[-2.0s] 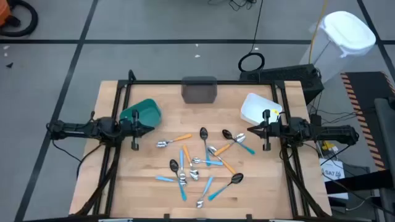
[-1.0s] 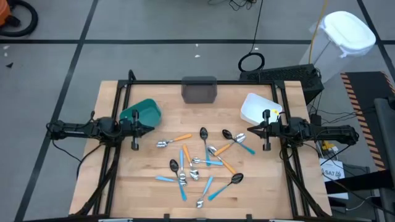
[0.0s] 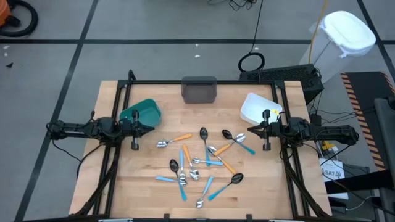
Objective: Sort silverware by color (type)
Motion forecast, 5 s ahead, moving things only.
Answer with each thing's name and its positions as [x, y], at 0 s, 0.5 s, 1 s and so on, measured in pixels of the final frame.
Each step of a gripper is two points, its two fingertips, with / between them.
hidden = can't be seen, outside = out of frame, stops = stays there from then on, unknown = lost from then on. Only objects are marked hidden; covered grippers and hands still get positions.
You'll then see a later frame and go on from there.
robot's right gripper: [247, 130]/[247, 130] [247, 130]/[247, 130] [247, 130]/[247, 130] [247, 130]/[247, 130] [247, 130]/[247, 130] [247, 130]/[247, 129] [249, 127]/[249, 127] [243, 119]/[243, 119] [247, 117]/[247, 117] [251, 126]/[251, 126] [244, 137]/[244, 137]

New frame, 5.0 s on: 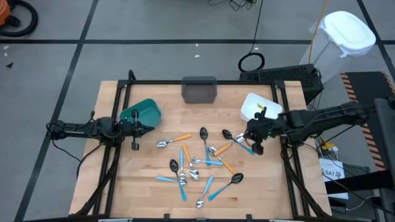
robot's left gripper: [155, 129]/[155, 129] [155, 129]/[155, 129] [149, 118]/[149, 118] [163, 126]/[163, 126] [185, 148]/[185, 148] [199, 153]/[199, 153] [200, 147]/[200, 147] [194, 149]/[194, 149] [179, 150]/[179, 150] [179, 144]/[179, 144] [179, 142]/[179, 143]
robot's right gripper: [244, 137]/[244, 137] [243, 144]/[243, 143] [243, 149]/[244, 149] [242, 149]/[242, 149] [240, 147]/[241, 147] [237, 149]/[237, 149] [240, 147]/[240, 146] [240, 147]/[241, 142] [240, 149]/[242, 143] [240, 150]/[242, 144] [240, 146]/[241, 141]

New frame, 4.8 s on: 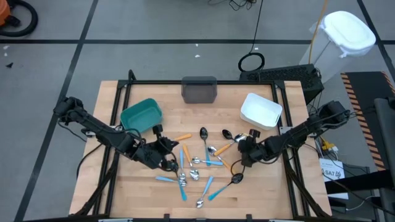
robot's right gripper: [240, 147]/[242, 142] [240, 146]/[241, 142] [241, 145]/[241, 144] [240, 147]/[241, 145] [240, 147]/[240, 146] [238, 148]/[238, 148] [238, 149]/[238, 149] [231, 148]/[232, 144] [227, 144]/[228, 140] [228, 143]/[228, 143] [227, 143]/[227, 143]

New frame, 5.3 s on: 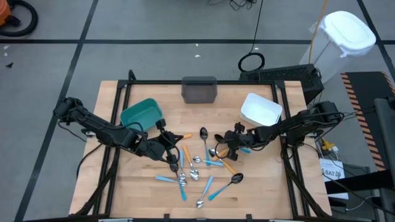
black spoon with teal handle: [232, 144] [230, 141] [227, 141] [223, 142] [221, 144] [221, 144] stops
robot's left gripper: [184, 136]/[184, 136] [184, 136]/[184, 136] [185, 138]/[185, 138] [198, 143]/[200, 150] [214, 145]/[215, 154] [230, 148]/[232, 157] [231, 147]/[233, 155] [232, 149]/[233, 153] [232, 151]/[232, 151] [232, 146]/[234, 152] [233, 149]/[234, 151]
robot's right gripper: [225, 142]/[225, 142] [223, 140]/[223, 140] [221, 139]/[221, 139] [217, 141]/[217, 140] [217, 142]/[217, 142] stops

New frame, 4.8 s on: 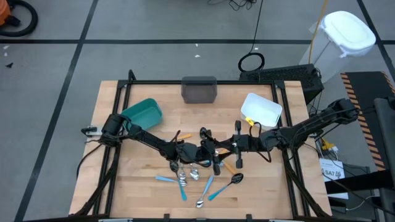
black spoon with teal handle: [221, 146] [222, 148] [223, 151] [219, 159] [217, 163] [216, 166] [215, 168] [215, 168] [217, 168] [220, 165] [223, 157]
robot's left gripper: [233, 146]/[234, 152] [233, 150]/[233, 151] [224, 151]/[224, 151] [217, 157]/[217, 158] [217, 163]/[217, 164] [216, 169]/[215, 170] [215, 170]/[215, 171] [216, 170]/[215, 171] [216, 170]/[215, 171] [216, 167]/[216, 169] [217, 155]/[217, 160]
robot's right gripper: [216, 144]/[216, 144] [216, 145]/[216, 145] [225, 149]/[224, 144] [224, 161]/[222, 153] [219, 165]/[217, 157] [216, 170]/[212, 162] [216, 176]/[211, 169] [215, 175]/[212, 170] [213, 172]/[212, 170] [213, 169]/[213, 168] [218, 160]/[218, 160]

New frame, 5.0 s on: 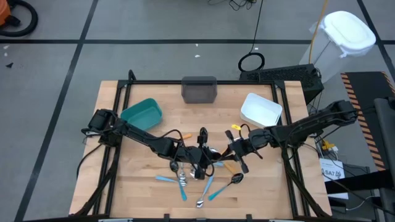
black spoon with teal handle: [223, 157] [227, 151] [234, 137] [239, 127] [244, 115] [250, 106] [253, 105] [252, 107] [252, 109] [252, 112] [252, 113]
robot's left gripper: [217, 155]/[217, 160] [213, 150]/[213, 156] [211, 151]/[211, 156] [206, 150]/[207, 155] [202, 150]/[202, 155] [202, 150]/[203, 155] [203, 150]/[203, 156] [203, 150]/[204, 156] [205, 151]/[206, 156] stops
robot's right gripper: [218, 160]/[218, 160] [218, 153]/[218, 153] [227, 134]/[227, 134] [235, 122]/[235, 122] [240, 114]/[240, 114] [253, 100]/[253, 100] [258, 104]/[258, 104] [257, 106]/[257, 106] [258, 110]/[258, 110] [261, 111]/[261, 111] [260, 112]/[262, 110]

